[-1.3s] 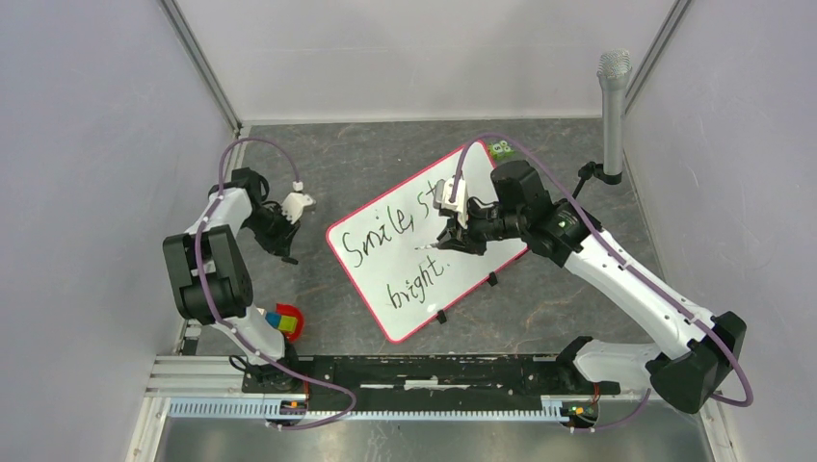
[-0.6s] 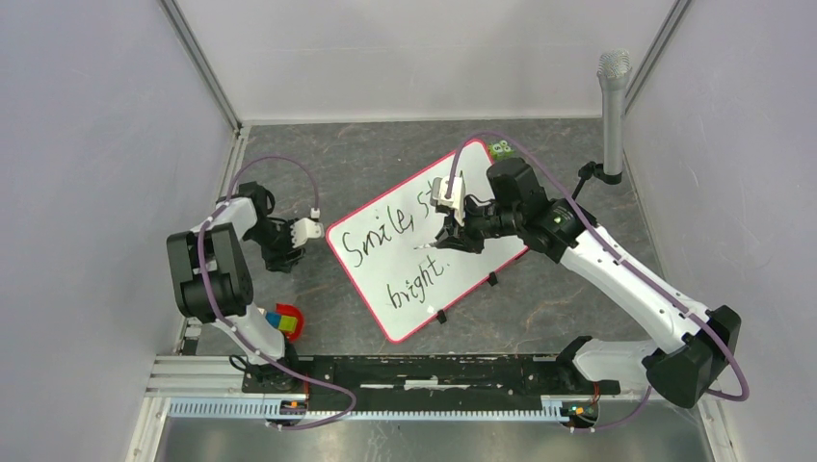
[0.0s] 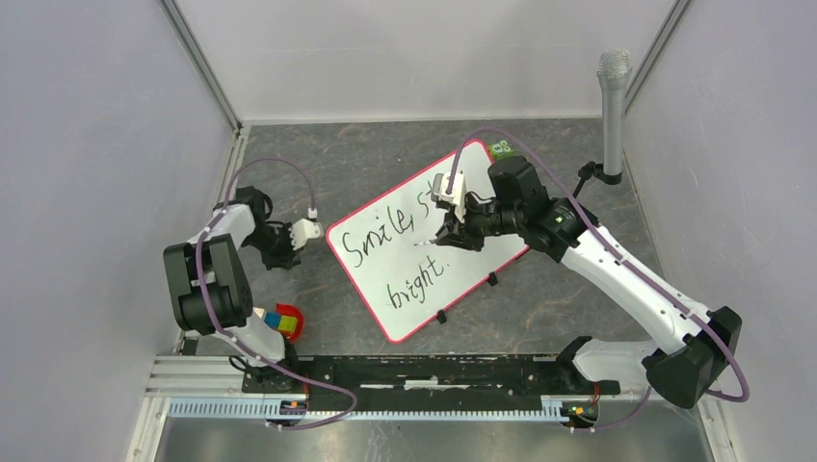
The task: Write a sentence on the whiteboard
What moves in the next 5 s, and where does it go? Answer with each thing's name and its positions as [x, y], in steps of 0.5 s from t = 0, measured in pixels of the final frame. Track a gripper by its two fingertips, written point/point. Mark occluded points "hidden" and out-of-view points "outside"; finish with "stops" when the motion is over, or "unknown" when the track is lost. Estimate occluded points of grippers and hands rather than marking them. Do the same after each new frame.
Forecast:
white marker pen: [437, 240] [442, 223] [442, 240] [428, 250] [429, 249] [425, 251] [423, 254] [423, 255] [425, 252] [422, 254] [421, 244]
black marker cap: [291, 262] [300, 191] hidden [384, 257] [389, 257] [391, 260] [391, 264] [396, 262] [403, 257] [402, 260] [403, 253]
robot's left gripper: [290, 265]/[290, 265] [314, 200]/[314, 200] [371, 255]/[371, 255] [380, 257]/[380, 257] [385, 260]/[385, 260] [386, 263]/[386, 263] [386, 269]/[386, 269] [399, 262]/[399, 262] stops
robot's right gripper: [437, 238]/[437, 236] [440, 220]/[441, 218] [432, 234]/[432, 232] [427, 245]/[427, 243] [426, 246]/[426, 244] [424, 248]/[424, 246] stops

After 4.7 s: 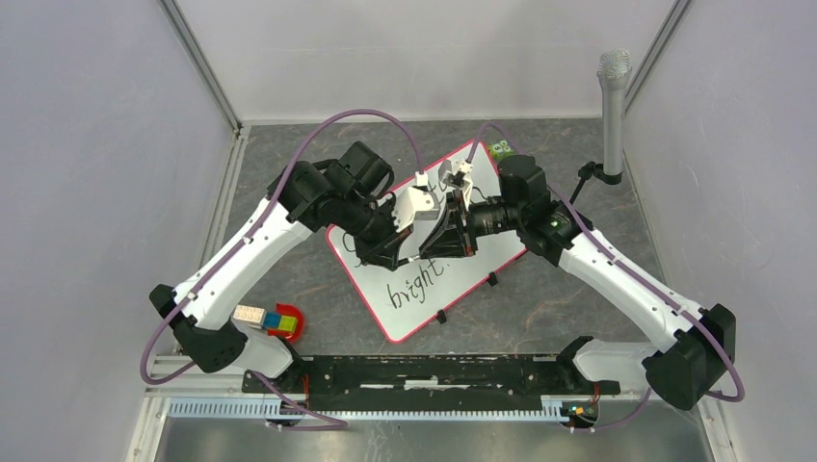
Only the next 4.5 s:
white marker pen: [420, 257] [422, 233] [392, 184] [319, 176] [306, 228] [311, 249] stops
black marker cap: [401, 263] [405, 243] [375, 205] [308, 198] [294, 246] [299, 264] stops
robot's left gripper: [399, 266]/[399, 266] [403, 250]/[403, 250] [386, 223]/[386, 223] [290, 182]/[290, 182] [292, 262]/[292, 262] [297, 271]/[297, 271] [284, 258]/[303, 267] [268, 189]/[298, 208] [286, 221]/[318, 248] [224, 249]/[271, 263]
robot's right gripper: [418, 253]/[418, 251] [420, 235]/[421, 223] [427, 194]/[436, 156] [437, 225]/[444, 187] [457, 267]/[464, 230] [471, 278]/[482, 240] [483, 265]/[501, 229] [517, 255]/[548, 225] [538, 252]/[578, 227] [561, 254]/[607, 235]

